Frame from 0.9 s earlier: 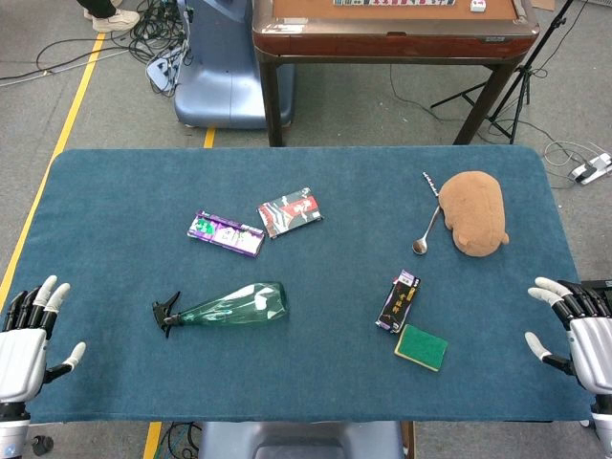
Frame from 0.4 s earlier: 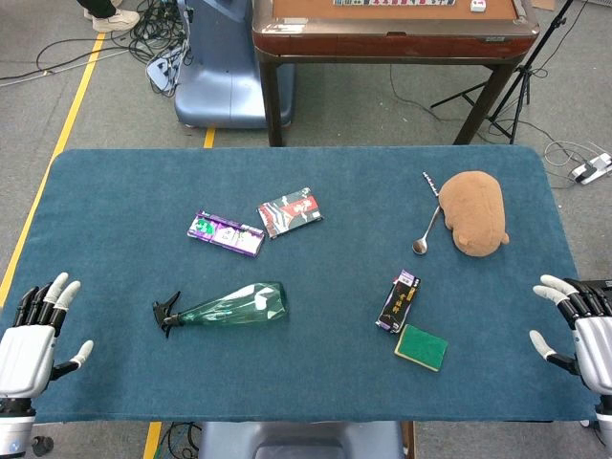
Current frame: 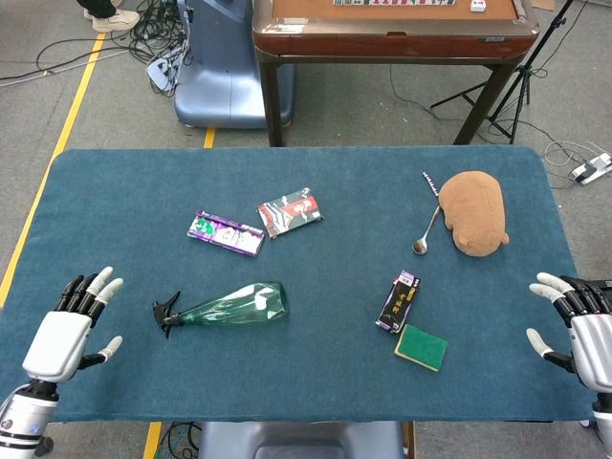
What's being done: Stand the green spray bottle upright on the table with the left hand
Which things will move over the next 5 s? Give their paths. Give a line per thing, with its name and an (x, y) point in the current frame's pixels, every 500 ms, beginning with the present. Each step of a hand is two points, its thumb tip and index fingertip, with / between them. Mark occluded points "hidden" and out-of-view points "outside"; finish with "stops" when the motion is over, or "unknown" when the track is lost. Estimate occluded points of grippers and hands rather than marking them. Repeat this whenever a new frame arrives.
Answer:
green spray bottle: (229, 307) (229, 307) (229, 307) (229, 307) (229, 307) (216, 308) (202, 314) (194, 307) (191, 307) (191, 306) (186, 303)
left robot hand: (120, 339)/(121, 280) (165, 341)/(183, 283) (211, 343)/(237, 291) (247, 366)/(281, 334) (261, 357)/(297, 326) (266, 338)/(274, 294) (235, 290)/(229, 250) (216, 272)/(211, 229) (226, 318)/(239, 273) (216, 303)/(211, 265) (202, 290)/(185, 255)

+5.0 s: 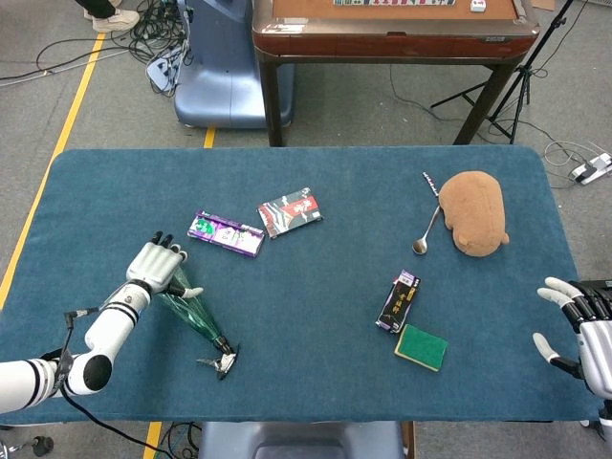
green spray bottle: (186, 303) (186, 303) (186, 303) (186, 303) (186, 302) (195, 290) (204, 271) (201, 264) (189, 266) stops
left robot hand: (202, 290)/(185, 255) (195, 315)/(228, 278) (199, 325)/(229, 305) (201, 327)/(225, 314) (201, 324)/(223, 309) (213, 307)/(226, 282) (216, 278)/(213, 243) (208, 264)/(197, 231) (199, 267)/(183, 220) (193, 272)/(173, 212) (178, 281)/(160, 219)

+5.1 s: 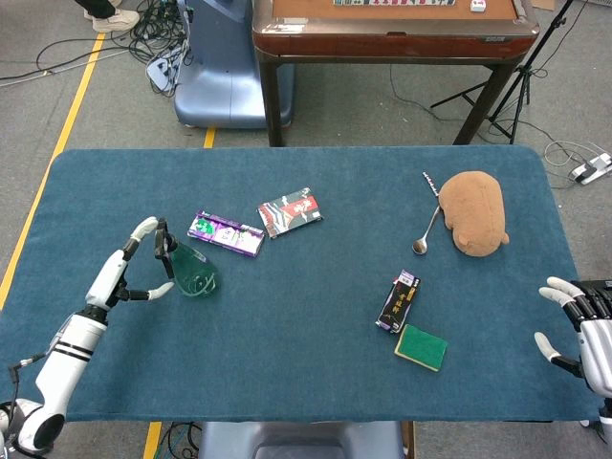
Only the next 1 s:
left robot hand: (173, 284)/(156, 221) (131, 291)/(110, 229) (102, 322)/(85, 259)

